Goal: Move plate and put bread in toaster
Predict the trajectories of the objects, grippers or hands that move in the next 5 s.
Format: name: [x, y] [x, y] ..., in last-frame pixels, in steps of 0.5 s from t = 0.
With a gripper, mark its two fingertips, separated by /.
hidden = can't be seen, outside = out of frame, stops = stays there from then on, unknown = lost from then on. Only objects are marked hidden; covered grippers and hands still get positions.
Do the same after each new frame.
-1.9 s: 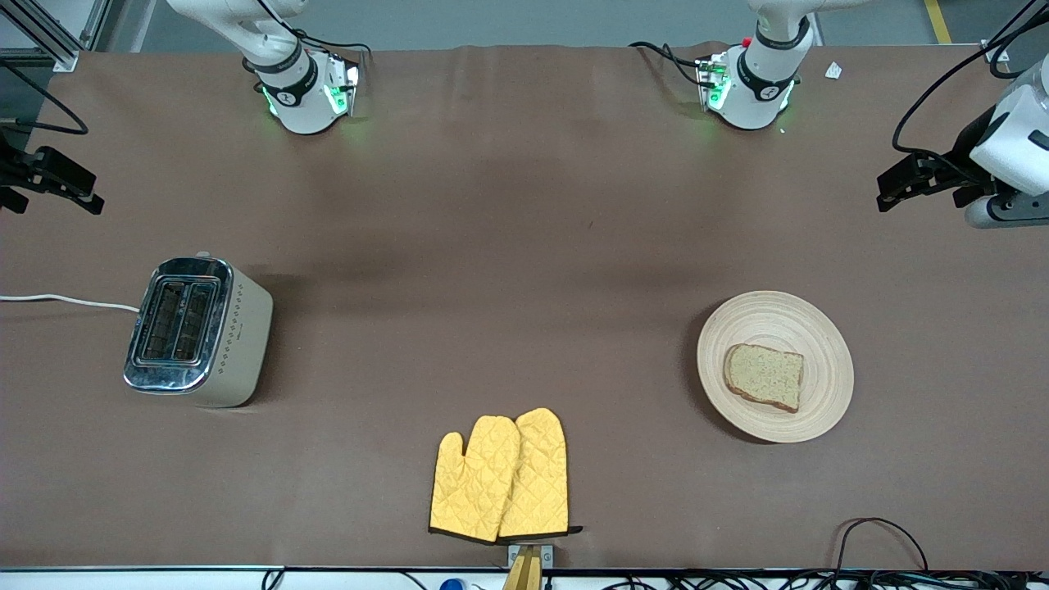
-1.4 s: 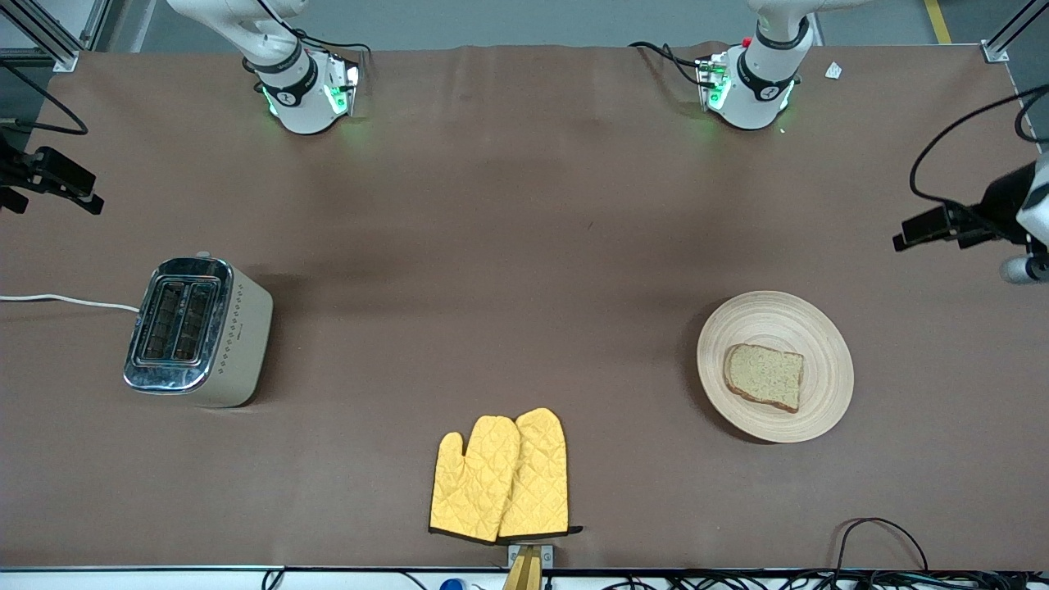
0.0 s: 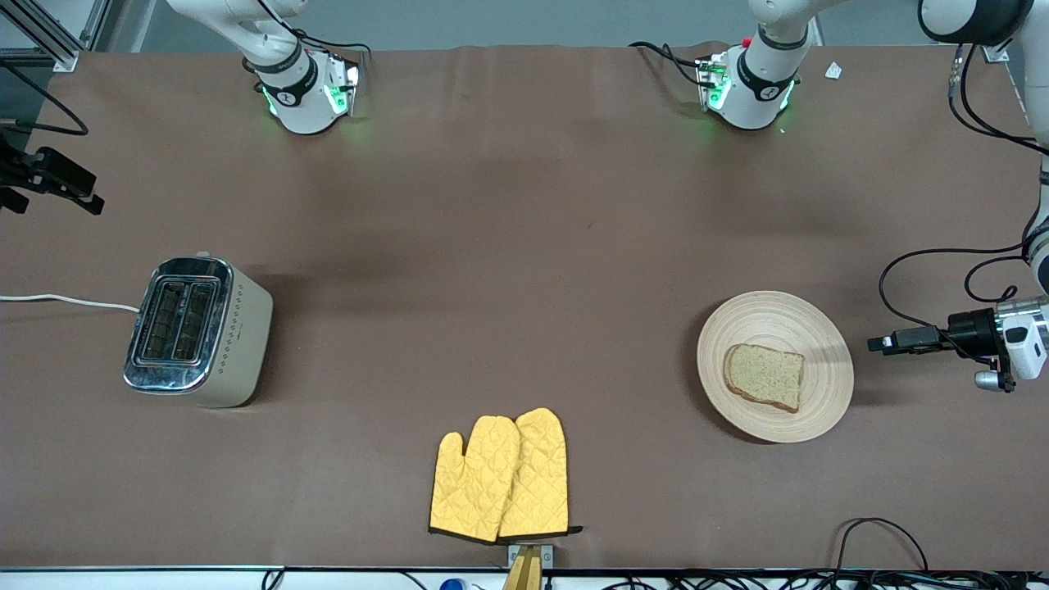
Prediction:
round wooden plate: [775, 365] [775, 365] [775, 365] [775, 365] [772, 365] [769, 370] [740, 362] [694, 349] [605, 324] [529, 302] [497, 299]
slice of bread: [764, 375] [764, 375] [764, 375] [764, 375] [762, 375] [758, 384] [727, 376] [679, 362] [591, 335] [516, 312] [484, 311]
robot's left gripper: [871, 346]/[884, 350] [859, 364]/[864, 366] [854, 371]/[857, 372] [851, 371]/[853, 372] [837, 371]/[839, 371] [837, 372]/[837, 373] [824, 383]/[824, 383] [770, 368]/[771, 369] [671, 347]/[672, 349] [585, 325]/[587, 327] [554, 318]/[555, 320]

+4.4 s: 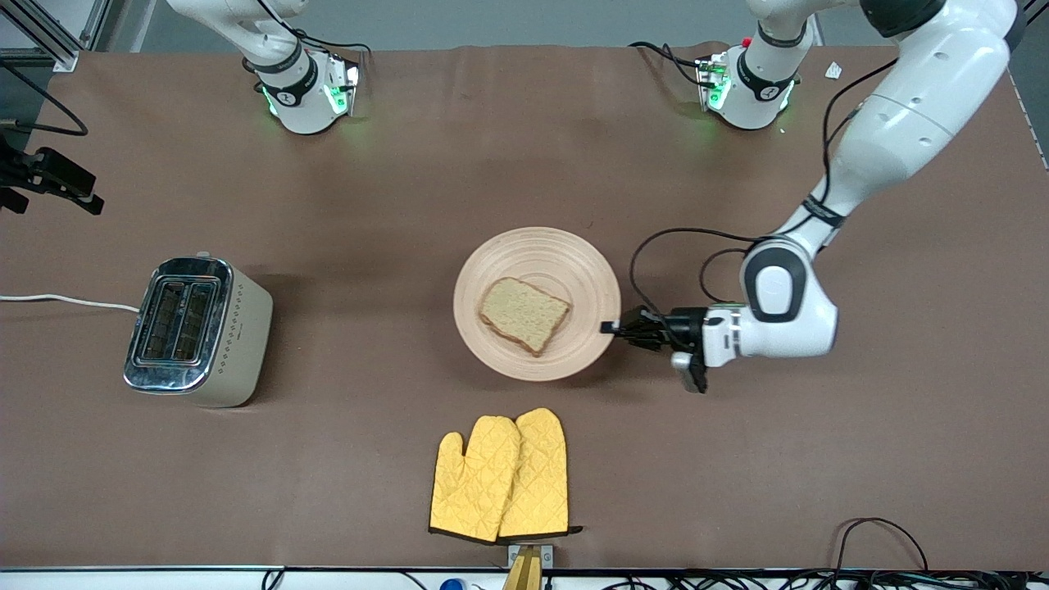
round wooden plate: [538, 303] [497, 298] stops
slice of bread: [524, 313] [484, 310] [486, 315] stops
robot's left gripper: [602, 328]/[604, 330] [556, 318]/[558, 320] [556, 321]/[558, 323] [557, 324]/[564, 329] [596, 356]/[614, 366] [664, 384]/[687, 391] [718, 383]/[757, 386] [798, 358]/[850, 362] [857, 315]/[919, 317] [864, 292]/[927, 293] [869, 258]/[934, 258]
robot's right gripper: [27, 207]/[98, 208] [27, 207]/[98, 209] [27, 207]/[97, 209] [21, 205]/[93, 207] [45, 209]/[113, 209] [191, 263]/[249, 263] [375, 309]/[424, 316] [419, 320]/[462, 326] [435, 311]/[470, 317] [444, 313]/[470, 317] [457, 315]/[462, 316]

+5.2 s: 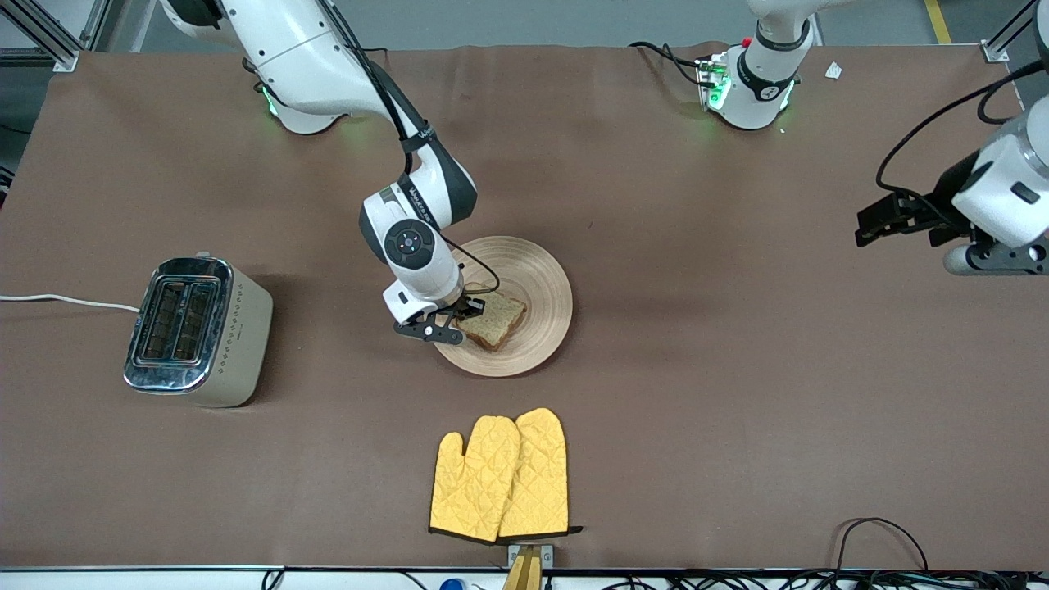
slice of bread: [487, 320] [451, 326] [333, 311] [232, 288] [172, 278] [168, 284] [164, 291] [162, 296] [160, 301] [159, 303] hidden
robot's left gripper: [861, 241]/[928, 241] [844, 215]/[913, 210] [849, 214]/[918, 208] [860, 209]/[930, 206] [860, 208]/[932, 207] [860, 208]/[932, 207] [855, 209]/[926, 208] stops
robot's right gripper: [456, 314]/[460, 315] [415, 312]/[420, 313] [286, 306]/[292, 306] [182, 305]/[188, 303] [144, 303]/[148, 303] [119, 309]/[123, 308] [130, 311]/[134, 311] [127, 311]/[131, 311] [124, 318]/[128, 318] [127, 327]/[131, 327] [135, 323]/[175, 328]

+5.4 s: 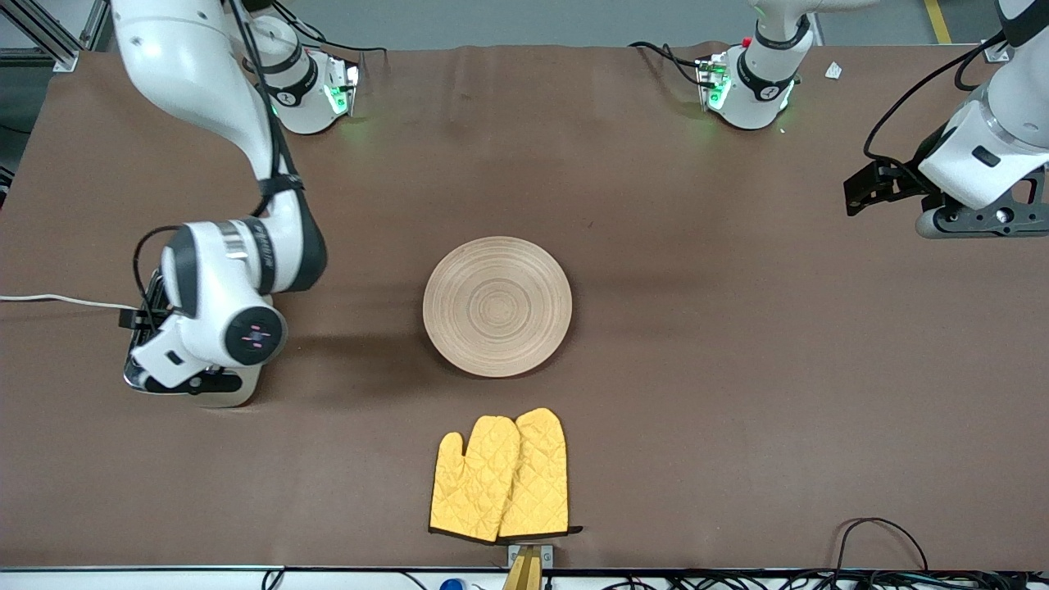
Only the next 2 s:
robot's right gripper: [136, 316]/[198, 320] [104, 283]/[173, 288] [56, 235]/[125, 241] [33, 208]/[97, 215] [37, 199]/[101, 205]

